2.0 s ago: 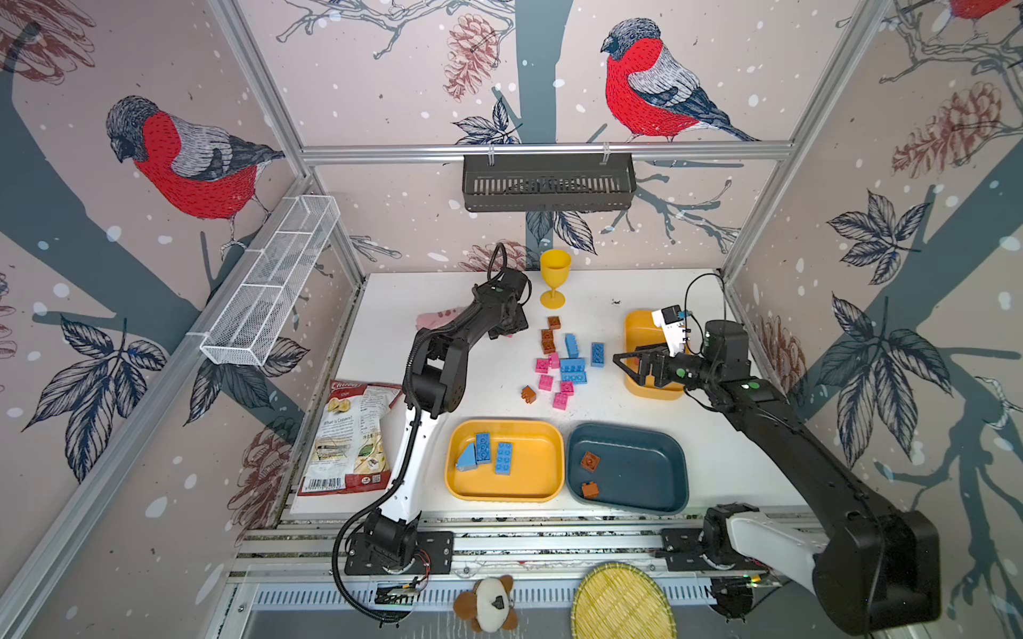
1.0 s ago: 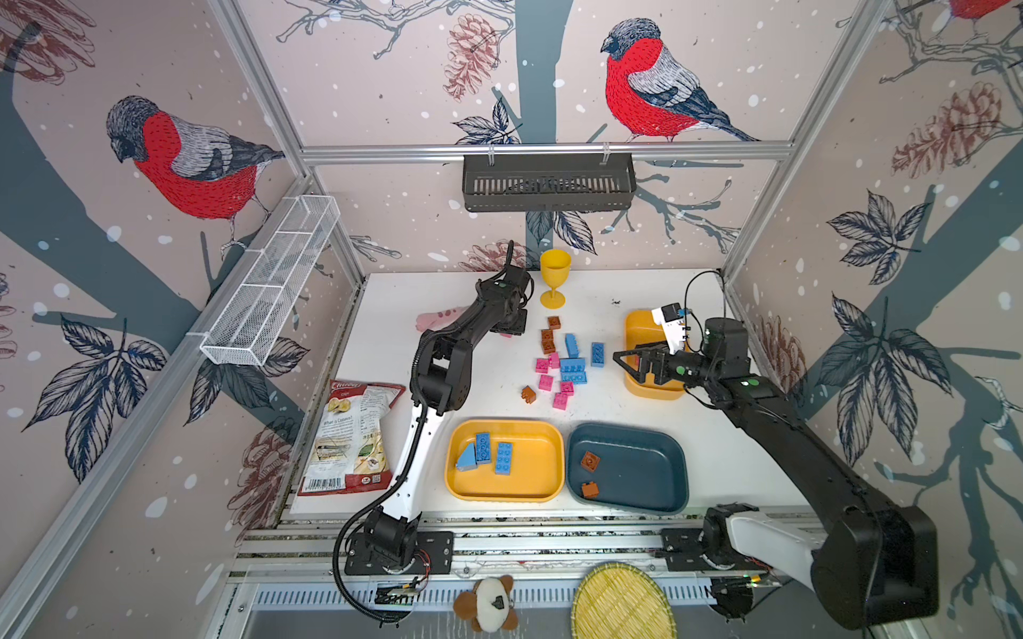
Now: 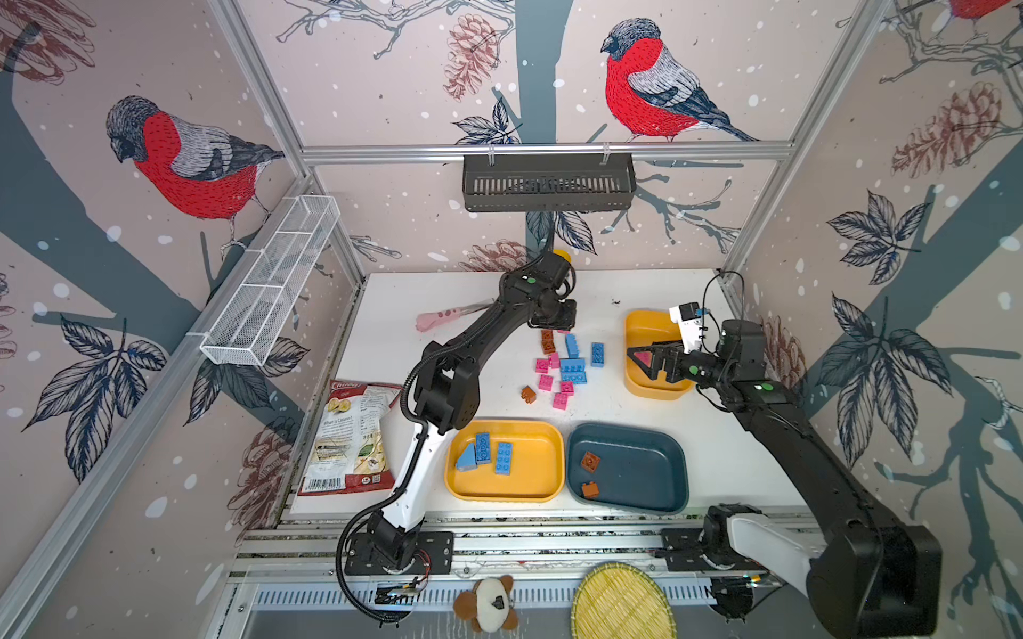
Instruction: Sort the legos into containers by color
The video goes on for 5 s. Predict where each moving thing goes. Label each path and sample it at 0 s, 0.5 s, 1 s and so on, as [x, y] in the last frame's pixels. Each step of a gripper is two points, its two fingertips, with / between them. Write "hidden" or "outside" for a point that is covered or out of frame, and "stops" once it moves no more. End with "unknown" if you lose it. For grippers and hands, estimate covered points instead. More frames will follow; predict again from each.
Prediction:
brown lego brick: [527, 393] [527, 393] [527, 393] [527, 393] [527, 393] hidden hidden hidden hidden hidden [628, 462]
left gripper: [561, 326]/[572, 326] [612, 336]/[621, 330] [630, 339]/[640, 330] [587, 351]/[601, 345] [532, 386]/[552, 382] [518, 399]/[538, 395] [518, 402]/[535, 397] [550, 422]/[564, 416] [590, 447]/[601, 438] [571, 425]/[586, 420] [537, 391]/[558, 391]
right gripper: [627, 351]/[652, 377] [638, 354]/[661, 383] [644, 357]/[666, 387] [638, 360]/[662, 390] [626, 366]/[652, 395] [622, 370]/[649, 397] stops

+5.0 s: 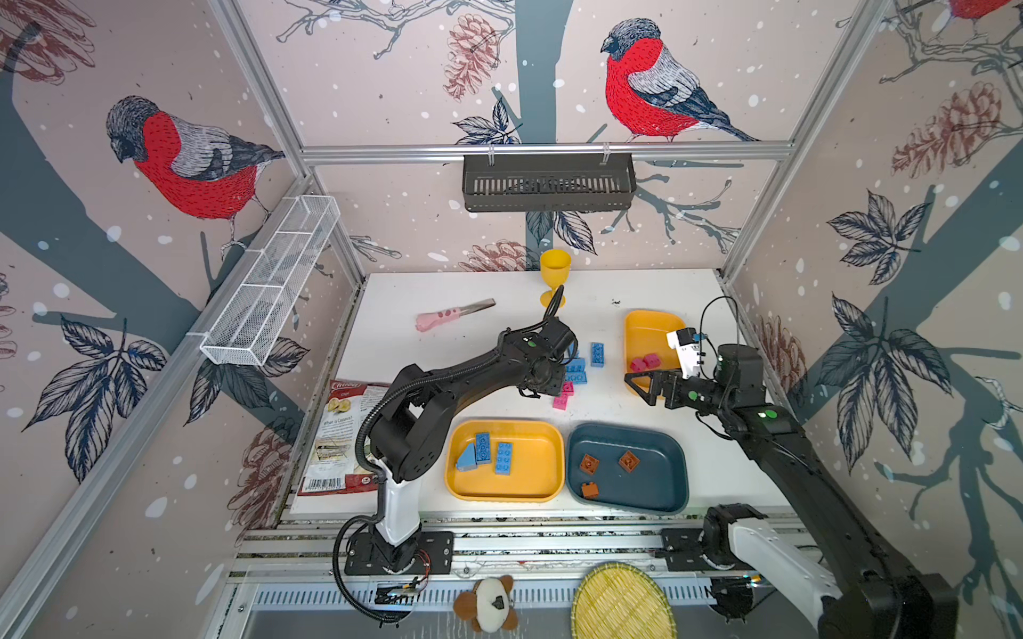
left gripper: [537, 391]/[558, 391] [537, 389]/[556, 389] [539, 388]/[553, 387] [574, 351]/[588, 350] [628, 347]/[639, 337] [589, 358]/[605, 352] [550, 370]/[570, 368] [535, 372]/[555, 374] [538, 371]/[553, 372] [571, 355]/[585, 353] [610, 343]/[623, 338]
right gripper: [623, 377]/[651, 404] [621, 377]/[648, 403] [620, 377]/[647, 403] [635, 369]/[659, 396] [654, 359]/[673, 388] [644, 364]/[666, 393] [633, 368]/[658, 397] [622, 370]/[648, 398] [620, 369]/[646, 396] [631, 363]/[655, 391] [644, 356]/[664, 385]

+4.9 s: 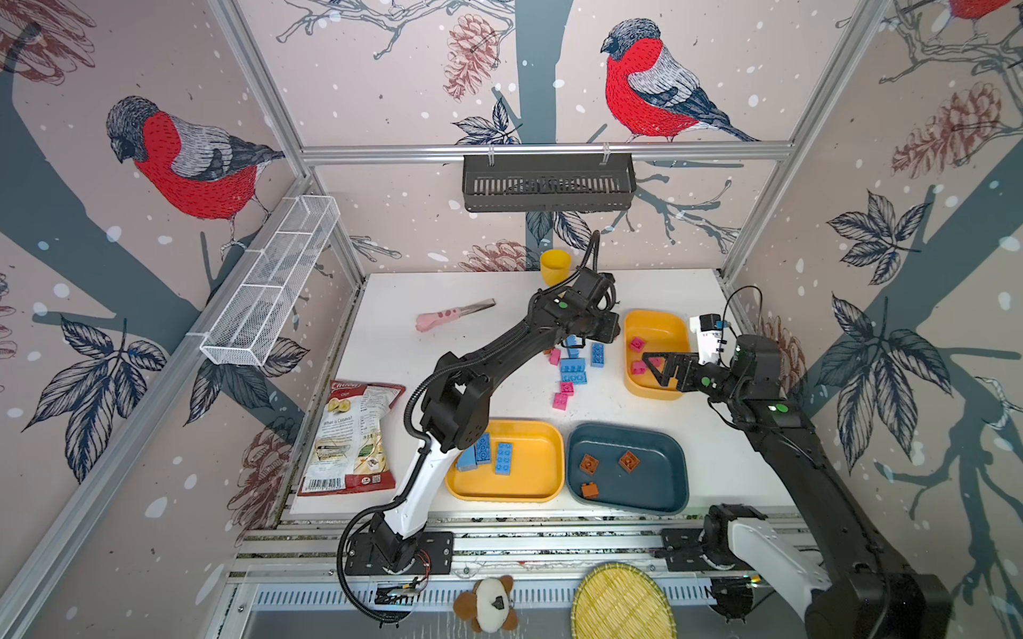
pink lego brick: [553, 356] hidden hidden hidden [553, 356] hidden hidden [638, 347] [636, 351] [634, 359] [633, 363]
left gripper: [604, 340]/[617, 335] [635, 355]/[647, 347] [603, 355]/[618, 350] [571, 356]/[588, 354] [545, 356]/[564, 356] [547, 357]/[563, 357] [576, 345]/[590, 343] [620, 342]/[631, 334] [609, 344]/[623, 337] [563, 343]/[582, 339] [540, 347]/[562, 344]

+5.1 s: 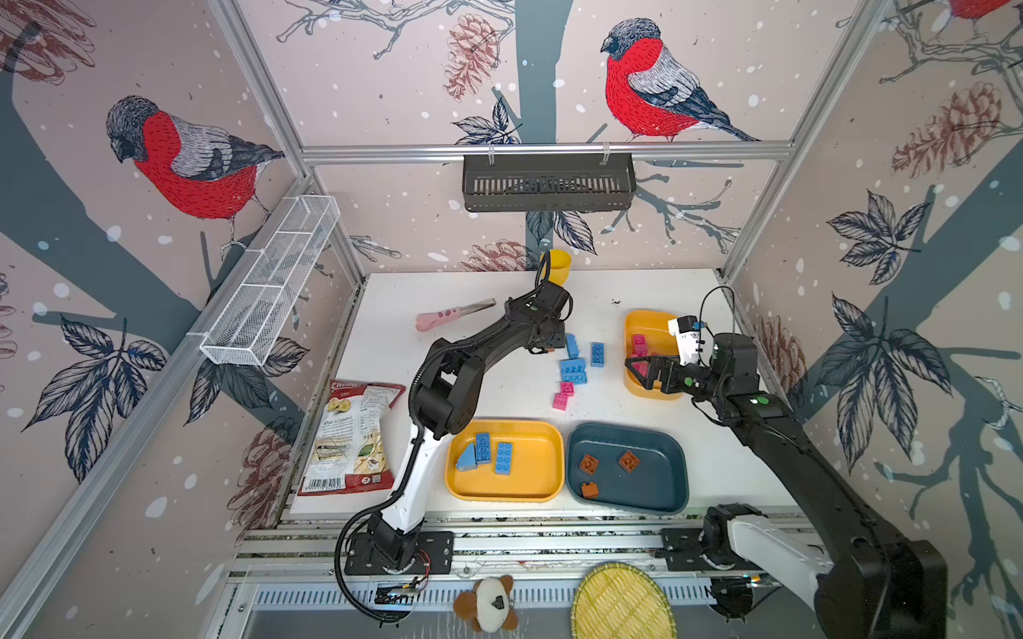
left gripper: [539, 348]/[561, 345] [542, 351]/[559, 348] [557, 351]/[571, 350] [591, 404]/[604, 396] [591, 430]/[608, 419] [544, 414]/[560, 394] [499, 385]/[511, 360] [487, 376]/[498, 351] [486, 378]/[497, 353] [488, 377]/[500, 353] [492, 372]/[506, 350]
right gripper: [623, 361]/[647, 388] [623, 361]/[646, 388] [629, 357]/[650, 384] [637, 355]/[657, 382] [633, 356]/[654, 382] [605, 350]/[624, 373] [559, 338]/[570, 358] [536, 328]/[540, 346] [535, 327]/[537, 342] [543, 336]/[546, 349] [562, 353]/[565, 367]

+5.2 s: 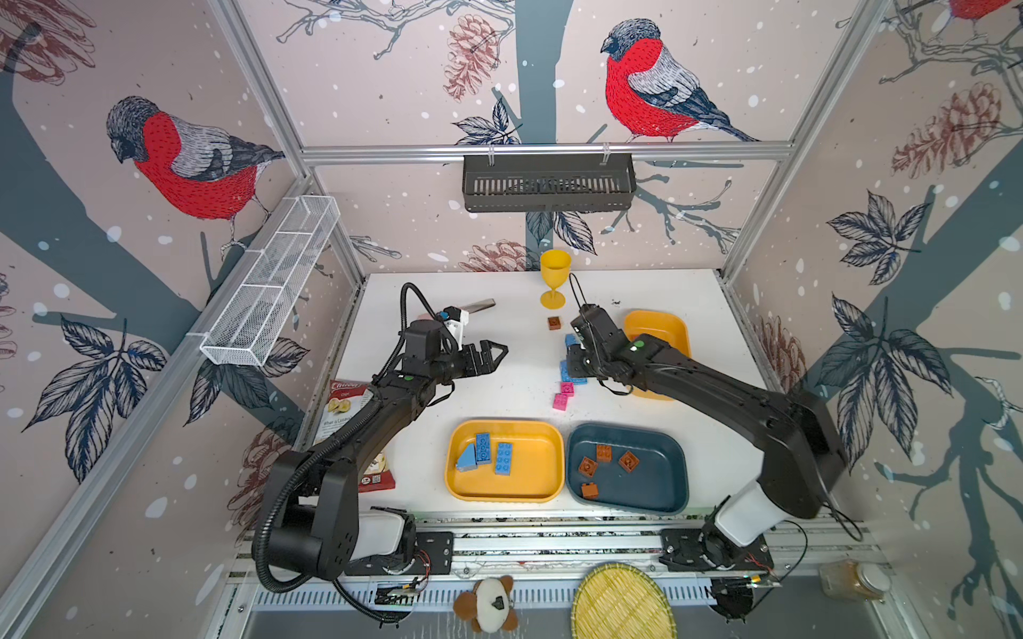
brown lego brick: [553, 323] [553, 323] [553, 323] hidden hidden hidden hidden hidden hidden hidden [615, 487]
right gripper: [569, 359]/[572, 374] [588, 425]/[595, 443] [572, 380]/[580, 399] [552, 330]/[556, 349] [543, 318]/[547, 335] [545, 321]/[546, 335] [543, 319]/[545, 334] [560, 339]/[564, 353] [590, 403]/[597, 419] [602, 443]/[611, 461] [576, 400]/[584, 419]

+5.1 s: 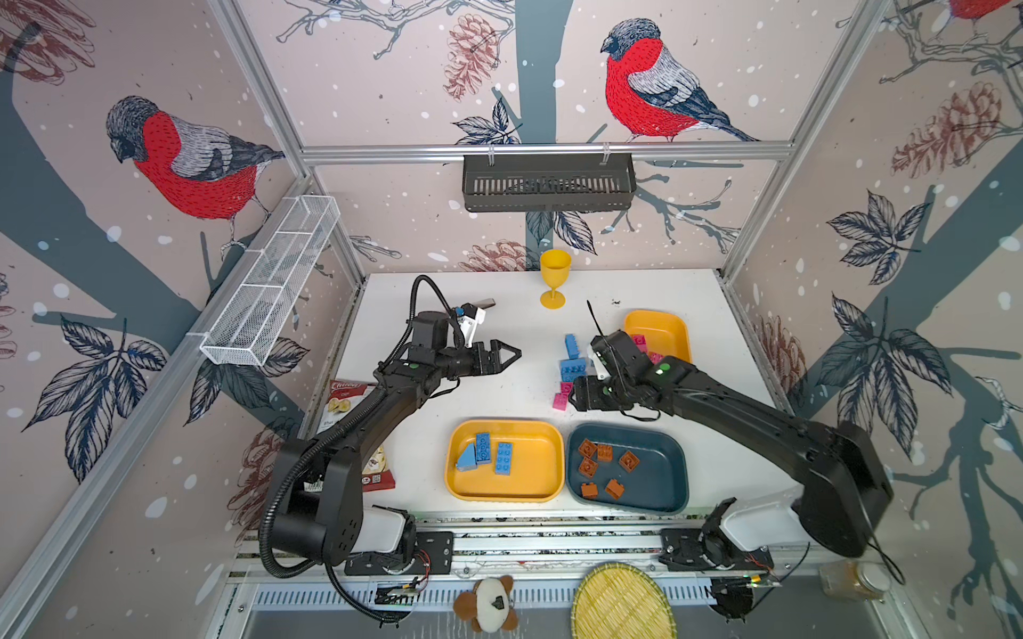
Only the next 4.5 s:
pink lego brick: [559, 401] [559, 401] [559, 401] hidden hidden hidden [652, 337] hidden [652, 337] [652, 337]
right gripper: [571, 391]/[579, 411] [553, 381]/[556, 398] [549, 391]/[553, 406] [561, 377]/[565, 390] [610, 349]/[617, 362] [644, 329]/[654, 341] [619, 330]/[629, 345] [568, 362]/[572, 380] [555, 379]/[558, 396] [554, 378]/[558, 393]

